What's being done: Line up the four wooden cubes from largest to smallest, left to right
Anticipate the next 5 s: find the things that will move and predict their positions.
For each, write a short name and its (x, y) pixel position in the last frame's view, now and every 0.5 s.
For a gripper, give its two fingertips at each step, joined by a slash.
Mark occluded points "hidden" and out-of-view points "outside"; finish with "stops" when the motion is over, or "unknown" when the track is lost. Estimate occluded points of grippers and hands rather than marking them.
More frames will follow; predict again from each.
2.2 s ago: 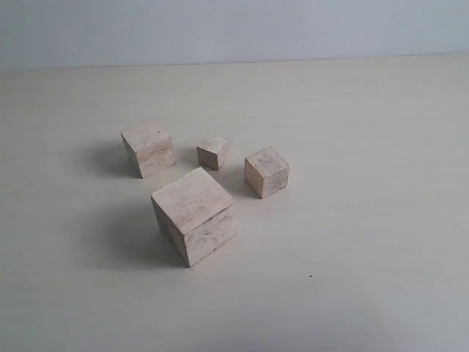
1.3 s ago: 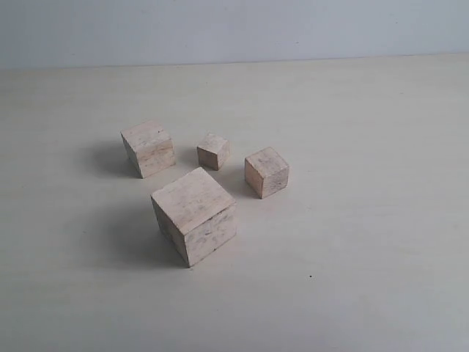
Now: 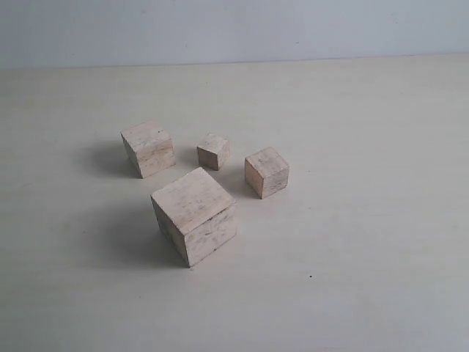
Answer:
largest wooden cube: (194, 216) (194, 216) (194, 216) (194, 216) (194, 216) (194, 216) (194, 216) (196, 211) (199, 205) (182, 139) (182, 122)
robot's right gripper: outside outside (204, 180)/(211, 176) (129, 166)/(189, 125) (138, 206)/(210, 159) (160, 217)/(223, 169) (145, 209)/(214, 172) (161, 235)/(222, 194) (171, 225)/(216, 186) (150, 128)/(175, 70) (182, 148)/(183, 97)

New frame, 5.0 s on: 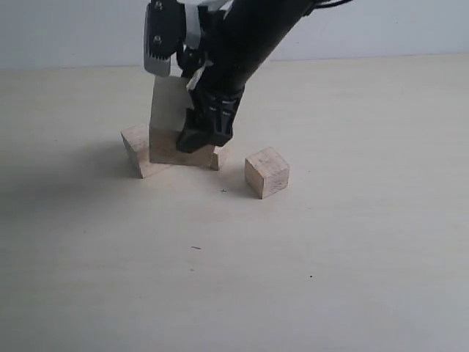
largest wooden cube: (182, 122) (175, 166) (175, 178) (178, 178) (175, 181) (173, 183) stops
robot's right gripper: (182, 148)/(183, 97) (174, 189)/(173, 143) (175, 199)/(175, 154) (176, 200)/(179, 155) (169, 200)/(176, 147) (161, 191)/(181, 142) (158, 187)/(181, 141) (129, 113)/(172, 74) (86, 77)/(146, 52) (96, 107)/(154, 88) (117, 138)/(172, 118)

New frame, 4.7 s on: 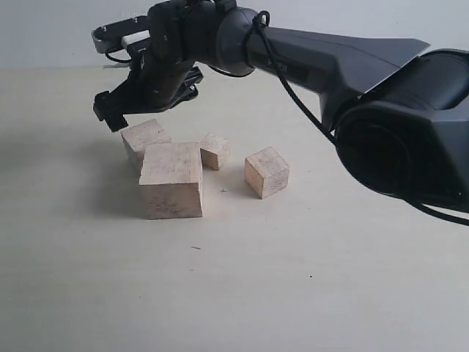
second-largest wooden cube: (148, 148) (148, 148) (146, 137) (134, 81) (154, 61) (200, 53) (227, 73) (234, 165) (237, 184) (233, 184) (227, 183)
robot's right gripper: (112, 125)/(167, 104) (118, 140)/(173, 120) (127, 145)/(164, 133) (107, 87)/(147, 72) (128, 71)/(154, 34) (185, 65)/(201, 24) (217, 84)/(224, 51) (227, 176)/(227, 146) (233, 199)/(229, 169) (227, 188)/(223, 156) (221, 199)/(217, 168)

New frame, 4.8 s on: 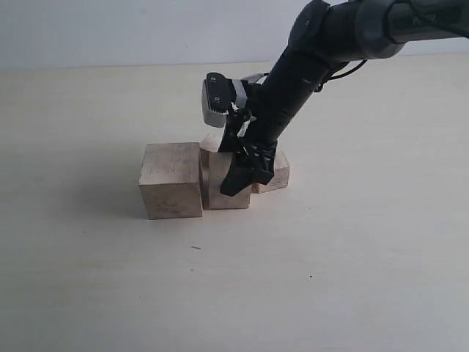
robot's right gripper: (225, 193)/(221, 162) (219, 200)/(215, 169) (214, 203)/(212, 168) (209, 169)/(213, 133) (263, 135)/(263, 135) (278, 138)/(279, 137) (281, 139)/(294, 125) (263, 136)/(283, 129) (285, 166)/(319, 142) (281, 153)/(287, 109) (268, 151)/(272, 107)

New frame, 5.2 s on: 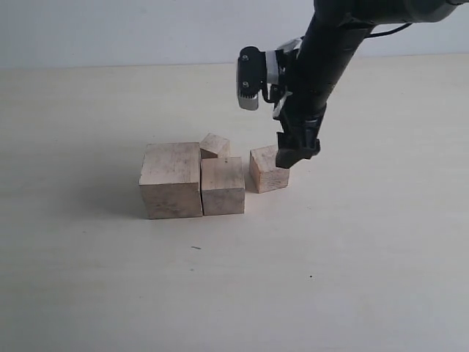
largest wooden cube: (171, 181) (171, 181) (171, 181) (171, 181) (171, 181) (170, 181) (170, 182) (165, 183) (161, 183) stops
second-largest wooden cube: (223, 186) (223, 186) (223, 186) (223, 186) (222, 186) (221, 187) (220, 187) (215, 188) (212, 189) stops
second-smallest wooden cube: (269, 169) (269, 169) (269, 169) (269, 171) (265, 180) (262, 182) (258, 184) (253, 187) (250, 189) stops
robot's right gripper: (279, 164)/(278, 119) (280, 169)/(272, 125) (275, 184)/(268, 143) (273, 181)/(272, 152) (267, 194)/(268, 165) (261, 195)/(264, 166) (264, 198)/(262, 169) (257, 201)/(255, 171) (254, 201)/(252, 172) (249, 203)/(248, 170) (241, 205)/(247, 159)

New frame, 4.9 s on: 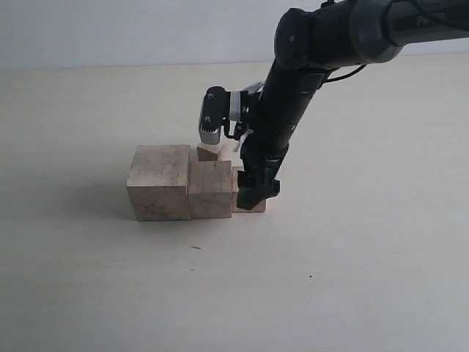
smallest wooden cube: (213, 151) (213, 151) (213, 151) (213, 151) (213, 151) (213, 151) (213, 151) (213, 151) (213, 151) (214, 150) (232, 128)
robot's right gripper: (243, 208)/(246, 162) (237, 173)/(255, 131) (212, 102)/(245, 68) (206, 105)/(242, 76) (199, 123)/(228, 96) (198, 134)/(224, 105) (197, 140)/(221, 111) (196, 140)/(220, 111) (198, 155)/(221, 126) (202, 153)/(219, 133) (210, 120)/(222, 98)

